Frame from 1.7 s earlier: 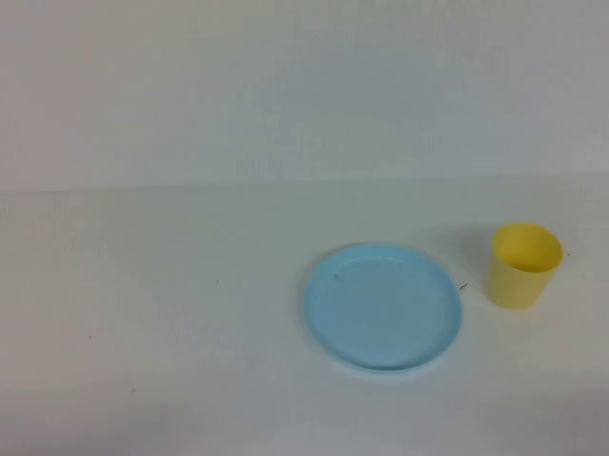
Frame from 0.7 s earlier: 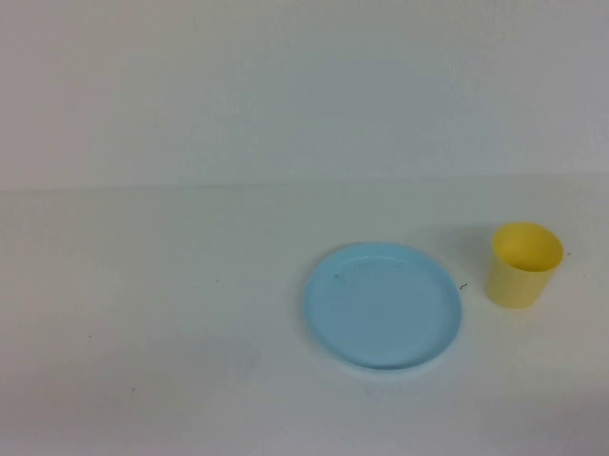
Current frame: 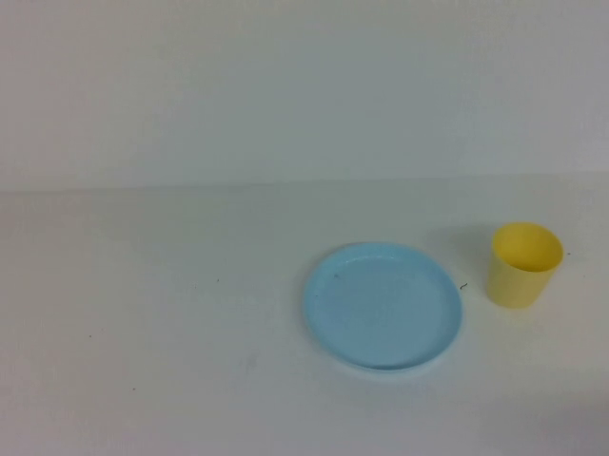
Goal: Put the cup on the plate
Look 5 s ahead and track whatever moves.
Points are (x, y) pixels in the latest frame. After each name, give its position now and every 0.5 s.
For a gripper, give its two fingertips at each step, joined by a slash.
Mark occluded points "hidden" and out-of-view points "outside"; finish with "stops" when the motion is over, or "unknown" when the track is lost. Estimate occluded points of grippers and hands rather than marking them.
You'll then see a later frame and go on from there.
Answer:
light blue plate: (383, 306) (383, 306) (383, 306) (383, 306) (383, 306) (377, 305) (377, 275) (387, 240) (392, 272) (401, 290) (410, 299)
robot's left gripper: outside (122, 166)/(123, 166) (244, 246)/(268, 245) (289, 276)/(313, 277) (295, 302)/(319, 303) (307, 305)/(307, 305) (307, 230)/(307, 230) (329, 196)/(329, 196) (333, 226)/(343, 227) (357, 101)/(358, 101) outside

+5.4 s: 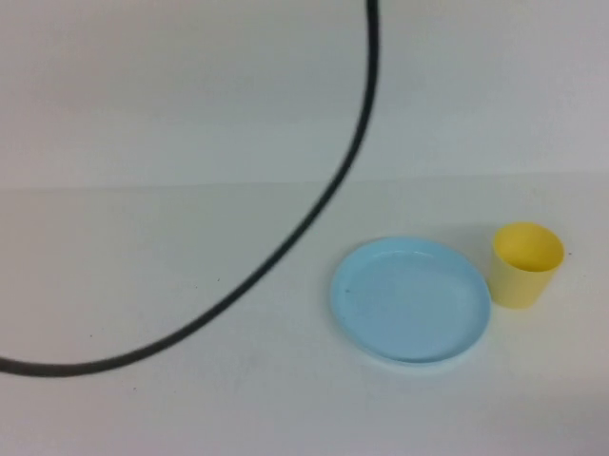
robot's right gripper: outside outside outside outside outside outside outside outside outside outside (564, 196)/(592, 192)

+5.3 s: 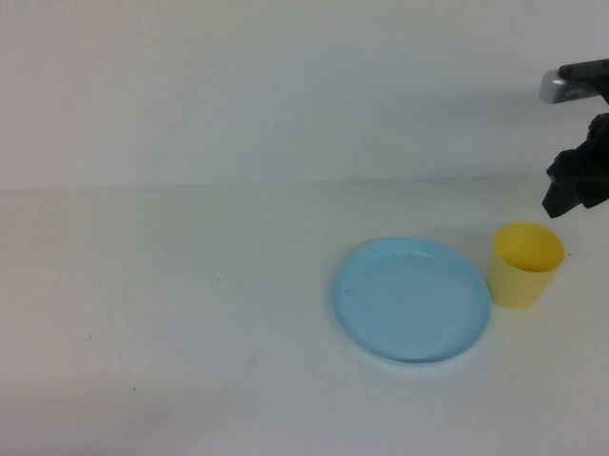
yellow cup: (522, 265) (524, 256) (534, 211) (441, 200) (412, 257) (414, 272) stops
robot's right gripper: (548, 211)/(578, 204) (537, 243)/(567, 236) (553, 228)/(555, 227) (460, 165)/(462, 164) (429, 249)/(430, 248) (431, 262)/(435, 259) (419, 224)/(439, 211) (519, 4)/(520, 3) outside outside outside

